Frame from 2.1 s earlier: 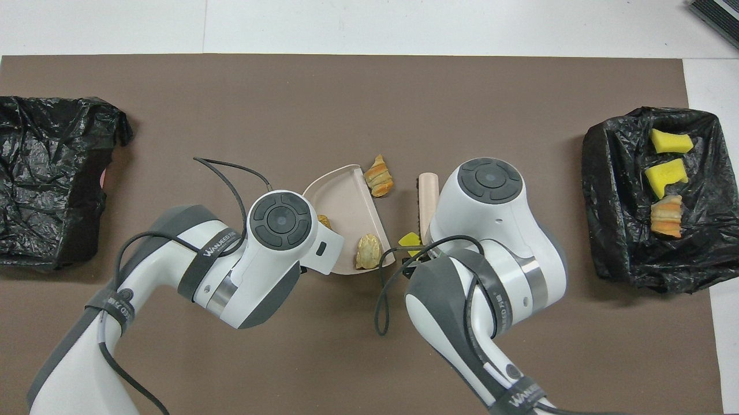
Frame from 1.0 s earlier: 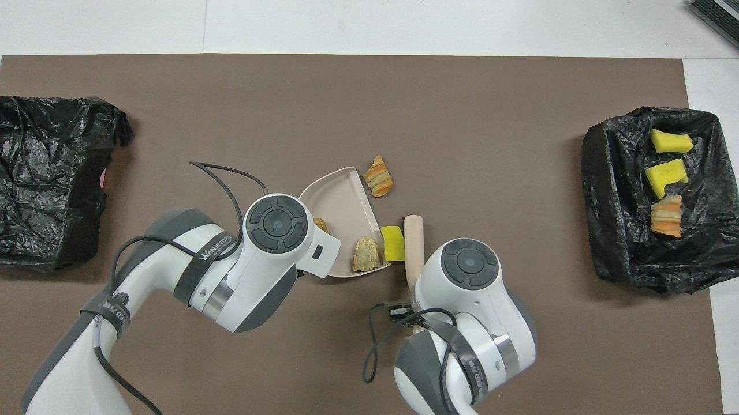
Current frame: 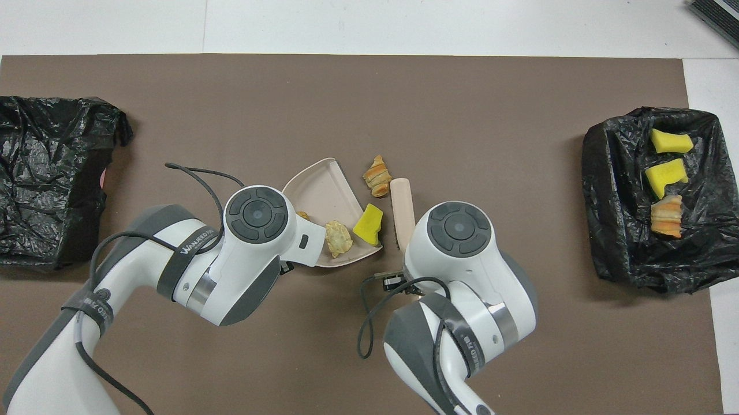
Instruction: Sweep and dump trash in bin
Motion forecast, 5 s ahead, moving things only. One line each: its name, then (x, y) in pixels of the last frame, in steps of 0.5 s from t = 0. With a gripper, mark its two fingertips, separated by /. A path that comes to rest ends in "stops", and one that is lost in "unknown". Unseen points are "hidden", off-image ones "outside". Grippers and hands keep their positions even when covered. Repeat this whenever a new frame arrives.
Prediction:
beige dustpan: (318, 218) (315, 217) (315, 217) (311, 217) (294, 216) (233, 197) (116, 187) (25, 185) (0, 181) hidden hidden
beige hand brush: (409, 250) (425, 204) (387, 227) (371, 244) (394, 242) (380, 287) (354, 329) stops
yellow and green sponge: (368, 225) (366, 222) (359, 226) (336, 240) (330, 240) (270, 224) (152, 218) (40, 215) (3, 206) (23, 207) (33, 210)
striped croissant piece: (378, 176) (377, 177) (357, 190) (327, 207) (314, 208) (259, 188) (144, 178) (32, 172) hidden (24, 169) (23, 169)
pale pastry piece: (337, 239) (335, 237) (331, 238) (318, 240) (306, 245) (246, 226) (126, 220) hidden hidden (8, 216) (2, 222)
brown oval nugget: (300, 225) (298, 224) (298, 224) (295, 223) (278, 222) (218, 202) (99, 196) hidden hidden (0, 184) (0, 187)
robot's left gripper: (275, 248)/(268, 236) (274, 248)/(267, 235) (274, 248)/(267, 235) (271, 246)/(264, 233) (247, 235)/(244, 221) (182, 211)/(180, 196) (43, 207)/(40, 191) outside outside outside outside
robot's right gripper: (422, 284)/(410, 285) (443, 233)/(431, 236) (399, 258)/(388, 262) (384, 272)/(373, 276) (415, 279)/(403, 283) (395, 329)/(381, 331) (361, 369)/(349, 369) (370, 364)/(341, 366) (398, 338)/(348, 342) (467, 288)/(412, 298) (563, 235)/(510, 256)

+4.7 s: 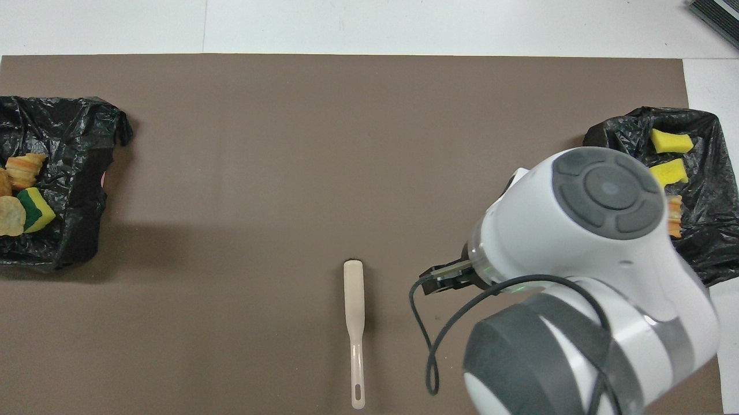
beige dustpan: hidden hidden (2, 182) (76, 155) (188, 140) (262, 139) (317, 142) (333, 142) (340, 152) (348, 157) (351, 159)
robot's left gripper: outside outside outside (3, 182)/outside (158, 179)/(145, 170) (251, 183)/(236, 178) (308, 184)/(293, 182) (330, 182)/(314, 181) (341, 189)/(327, 188) (352, 193)/(338, 192) (358, 194)/(334, 192)
robot's right gripper: (497, 267)/(442, 282) (597, 225)/(545, 246) (669, 214)/(613, 229) (721, 209)/(663, 218) (708, 207)/(645, 206) stops

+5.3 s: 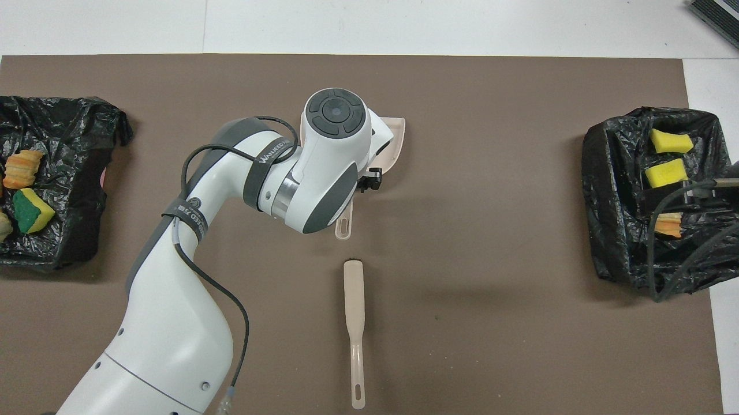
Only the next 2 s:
robot's left gripper: (359, 186)/(324, 184) (305, 167)/(257, 169) (192, 157)/(133, 156) (78, 171)/(11, 170) (52, 187)/outside

